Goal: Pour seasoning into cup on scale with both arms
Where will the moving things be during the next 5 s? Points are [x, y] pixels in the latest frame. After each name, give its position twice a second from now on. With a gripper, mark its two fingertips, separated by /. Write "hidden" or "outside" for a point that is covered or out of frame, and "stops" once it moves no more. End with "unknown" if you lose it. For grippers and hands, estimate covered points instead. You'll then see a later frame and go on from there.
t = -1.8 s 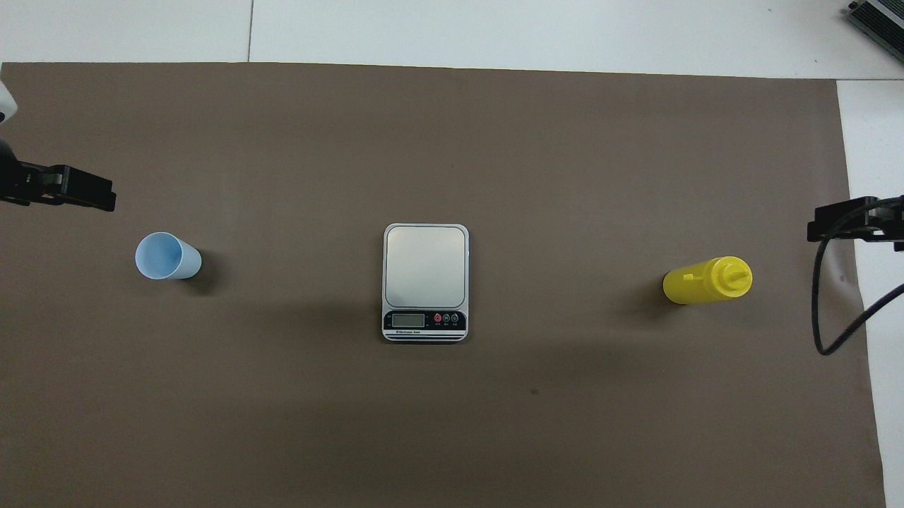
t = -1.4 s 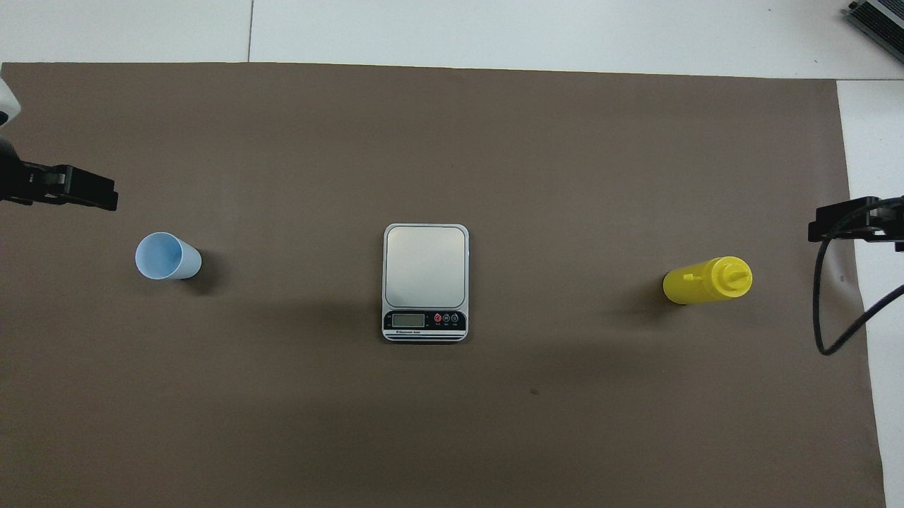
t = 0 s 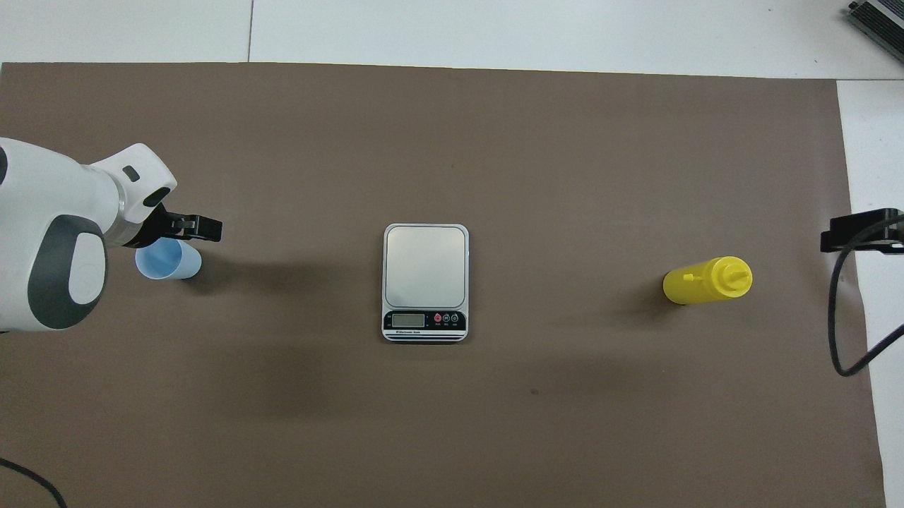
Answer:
light blue cup: [168, 257] [168, 257] [168, 257] [168, 257] [169, 256] [170, 253] [172, 244] [236, 236] [324, 237] [387, 248] hidden
robot's left gripper: [213, 232]/[158, 229] [220, 236]/[167, 233] [221, 243]/[169, 240] [226, 256]/[177, 254] [216, 255]/[186, 254] [208, 255]/[191, 254] [191, 248]/[188, 248] [211, 224]/[209, 224] [351, 232]/[349, 232] [413, 249]/[411, 250] [433, 246]/[431, 246]
robot's right gripper: outside/[830, 241] outside/[849, 245] outside/[850, 246] stops

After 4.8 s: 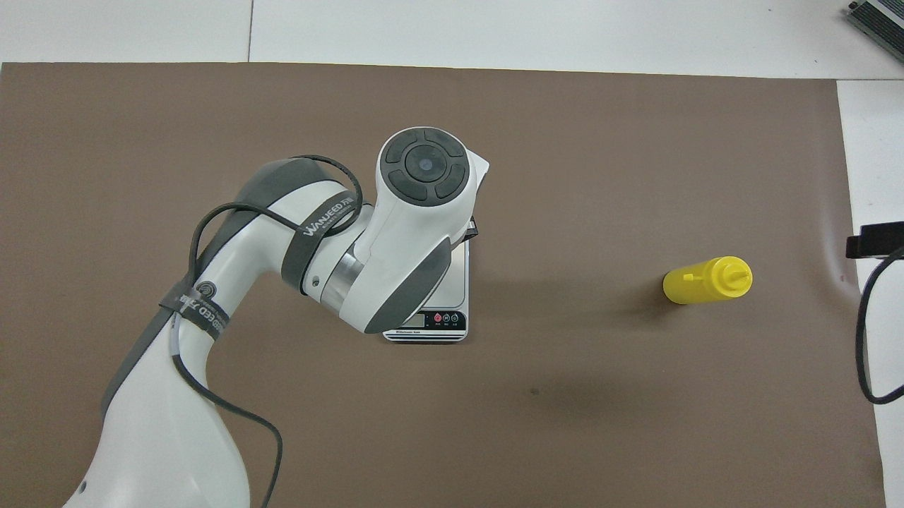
robot's left gripper: [430, 247]/[427, 248] [436, 246]/[434, 247] [440, 249]/[437, 249] [442, 246]/[439, 247] [442, 246]/[439, 247] [441, 246]/[423, 250] [441, 240]/[423, 245] [444, 235]/[426, 240] [415, 214]/[395, 220] [294, 184]/[269, 188] [129, 179]/[101, 180]
robot's right gripper: outside/[856, 247] outside/[856, 247] outside/[856, 247] outside/[857, 247] outside/[858, 247] outside/[857, 249] outside/[846, 259] [892, 255]/[829, 270] [875, 255]/[829, 287] [853, 249]/[817, 293] [851, 247]/[817, 295]

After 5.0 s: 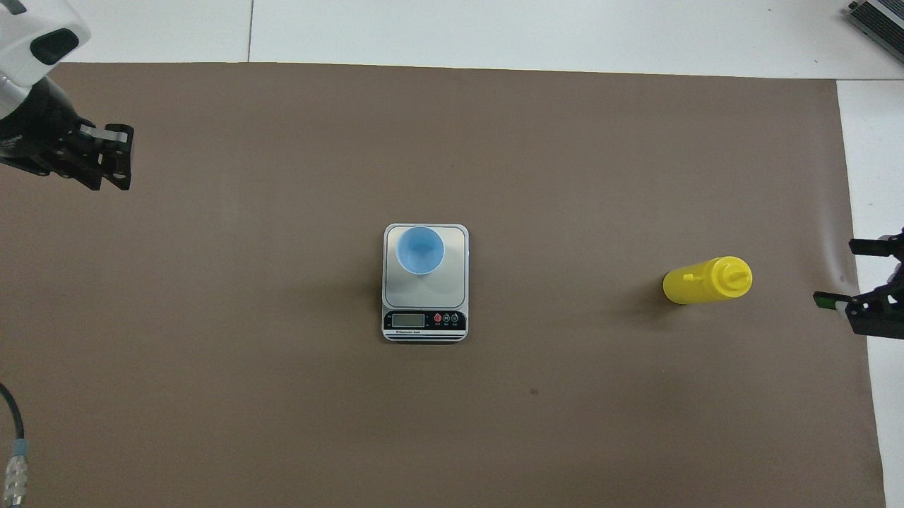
robot's left gripper: [122, 180]/[94, 180] [58, 176]/[31, 174] [107, 203]/[80, 201] [121, 226]/[67, 223] [112, 231]/[39, 228] [102, 253]/[23, 251] [79, 255]/[2, 262] [77, 252]/[1, 260] [82, 245]/[3, 249] stops
robot's right gripper: [852, 247]/[818, 296] [852, 245]/[825, 302] [823, 248]/[805, 309] [806, 255]/[794, 315] [786, 255]/[777, 313] [756, 262]/[750, 316] [735, 262]/[728, 315] [726, 261]/[717, 312] [713, 252]/[703, 303] [704, 253]/[694, 303] [698, 259]/[691, 292]

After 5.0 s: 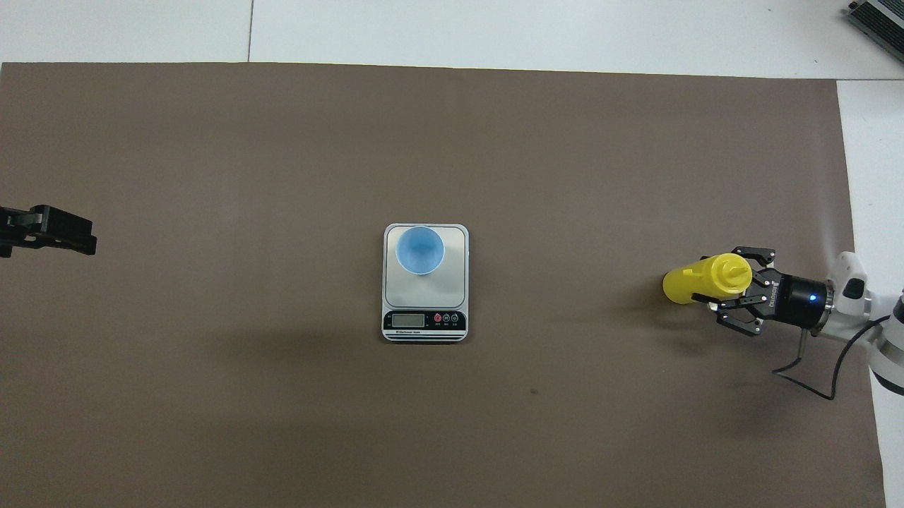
yellow squeeze bottle: [708, 278] [707, 277] [695, 254] [669, 239] [619, 226] [583, 224] [554, 229] [539, 235] [528, 242] [525, 249] [524, 256]
robot's right gripper: [698, 259]/[691, 292] [697, 260]/[690, 289] [684, 237]/[676, 268] [665, 225]/[656, 255] [618, 214]/[607, 243] [587, 213]/[575, 242] [554, 216]/[543, 245] [544, 221]/[534, 251] [536, 230]/[528, 258] [542, 239]/[533, 267] [536, 242]/[528, 270]

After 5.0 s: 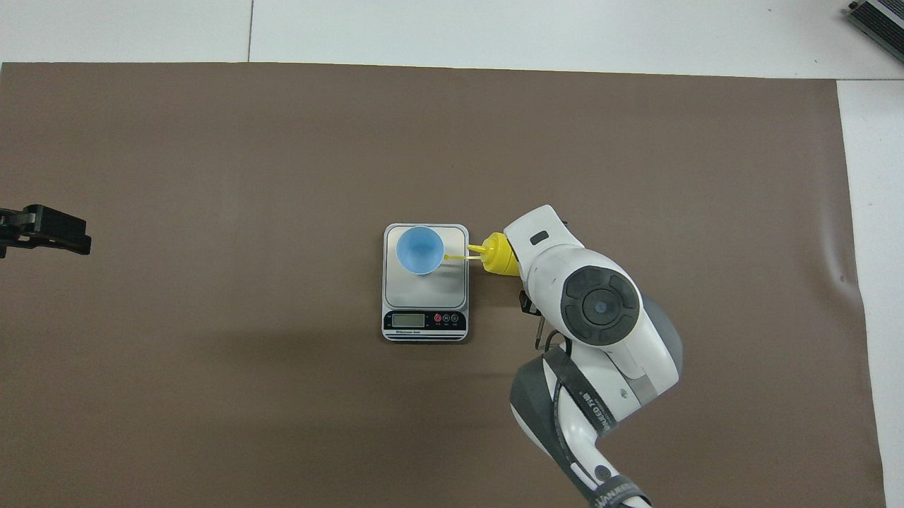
yellow squeeze bottle: [524, 257] [528, 264] [530, 269] [530, 274] [518, 276] [503, 277] [499, 276] [499, 275] [499, 274] [505, 267] [520, 252]
robot's right gripper: [536, 242]/[528, 271] [531, 245]/[523, 274] [532, 246]/[525, 276] [534, 252]/[528, 281] [520, 253]/[515, 282] [502, 258]/[499, 286] [502, 254]/[500, 281] [501, 253]/[500, 280] [501, 253]/[500, 280] [507, 244]/[505, 272] [521, 226]/[517, 254]

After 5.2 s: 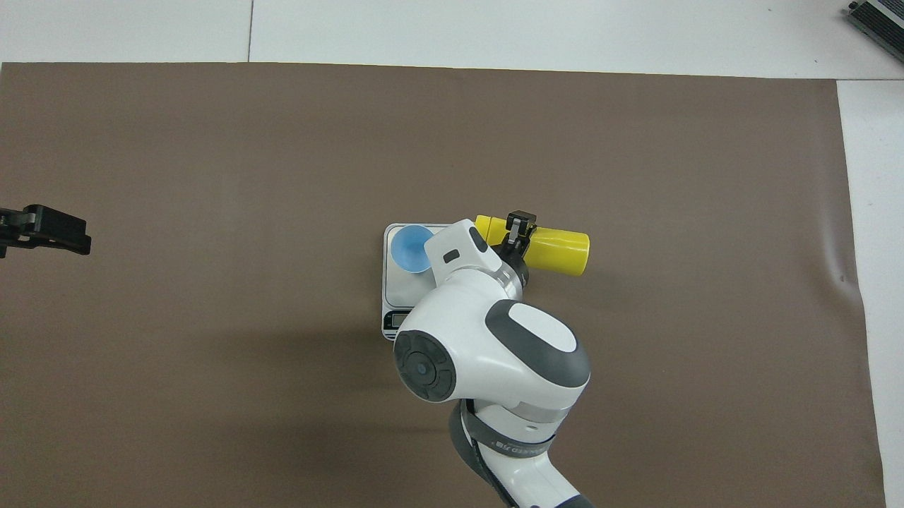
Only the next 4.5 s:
yellow squeeze bottle: [525, 246] [548, 234] [571, 223] [603, 216] [642, 222] [673, 235] [691, 250] [702, 267] [695, 273] [696, 276]
robot's right gripper: [529, 223]/[522, 251] [549, 214]/[538, 243] [576, 207]/[563, 234] [612, 202]/[598, 231] [657, 214]/[645, 243] [666, 223]/[656, 252] [697, 239]/[688, 269] [690, 248]/[681, 278] [685, 255]/[676, 284] [691, 252]/[679, 291]

